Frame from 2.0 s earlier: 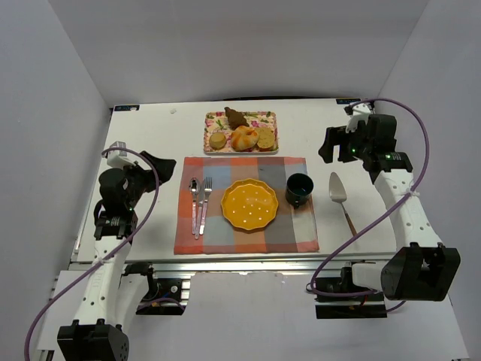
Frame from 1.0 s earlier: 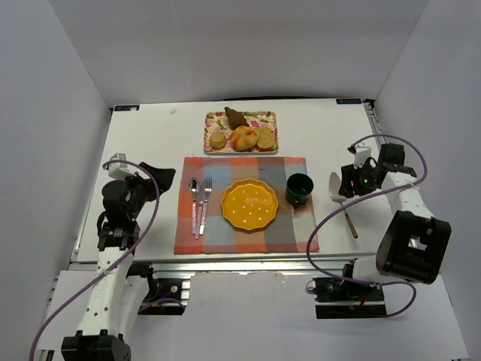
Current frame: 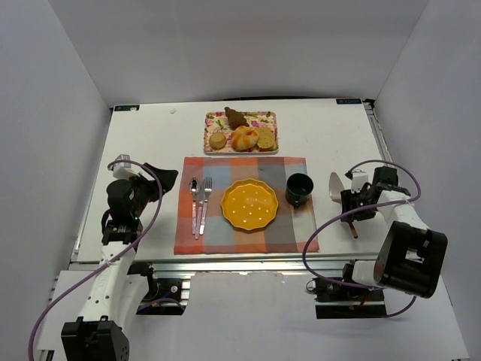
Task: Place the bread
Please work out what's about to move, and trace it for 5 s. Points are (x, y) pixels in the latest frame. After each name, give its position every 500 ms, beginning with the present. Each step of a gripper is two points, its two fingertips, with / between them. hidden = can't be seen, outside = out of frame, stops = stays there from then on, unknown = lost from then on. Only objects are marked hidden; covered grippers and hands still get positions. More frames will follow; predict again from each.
metal cake server with wooden handle: (342, 202) (342, 202) (342, 202) (342, 202) (342, 202) (339, 200) (344, 176) (327, 140) (297, 139) (285, 154) (280, 156)
robot's right gripper: (342, 219)/(352, 217) (344, 222)/(354, 220) (343, 222)/(353, 220) (343, 224)/(351, 221) (344, 223)/(352, 220) (346, 223)/(349, 222) (356, 188)/(359, 187) (335, 154)/(338, 152) (310, 144)/(312, 141) (302, 161)/(304, 158) (294, 165)/(296, 162)

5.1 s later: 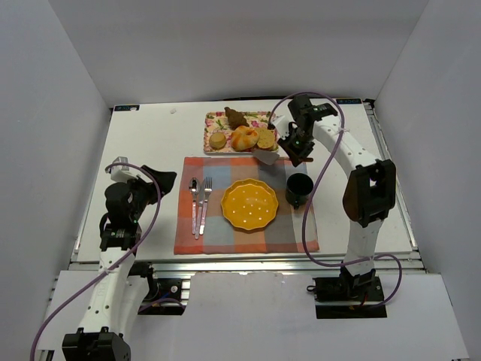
metal cake server with wooden handle: (278, 157) (275, 156) (271, 155) (266, 154) (262, 153) (262, 153) (260, 152) (256, 151) (253, 151) (255, 150) (257, 154)
round orange-striped bread roll: (244, 138) (244, 138) (244, 138) (242, 137) (241, 136) (241, 135) (240, 134) stops
robot's right gripper: (295, 165)/(297, 163) (292, 164)/(294, 162) (285, 165)/(287, 163) (278, 163)/(281, 162) (272, 159)/(275, 157) (274, 163)/(277, 162) (272, 161)/(275, 159) (268, 161)/(270, 160) (265, 161)/(267, 160) (266, 157)/(268, 155) (270, 160)/(272, 158)

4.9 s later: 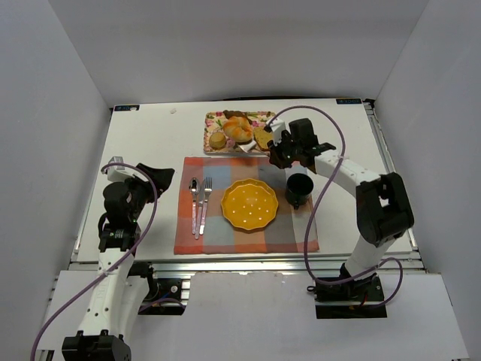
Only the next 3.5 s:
metal cake server with wooden handle: (256, 150) (263, 177) (273, 204) (273, 209) (278, 185) (307, 150) (351, 154) (345, 163)
round orange-striped bread roll: (238, 129) (238, 159) (246, 194) (246, 206) stops
robot's right gripper: (270, 161)/(272, 159) (281, 188)/(282, 185) (295, 211)/(296, 208) (297, 210)/(297, 206) (303, 186)/(303, 182) (342, 150)/(345, 148) (353, 173)/(357, 173) (347, 177)/(354, 177)

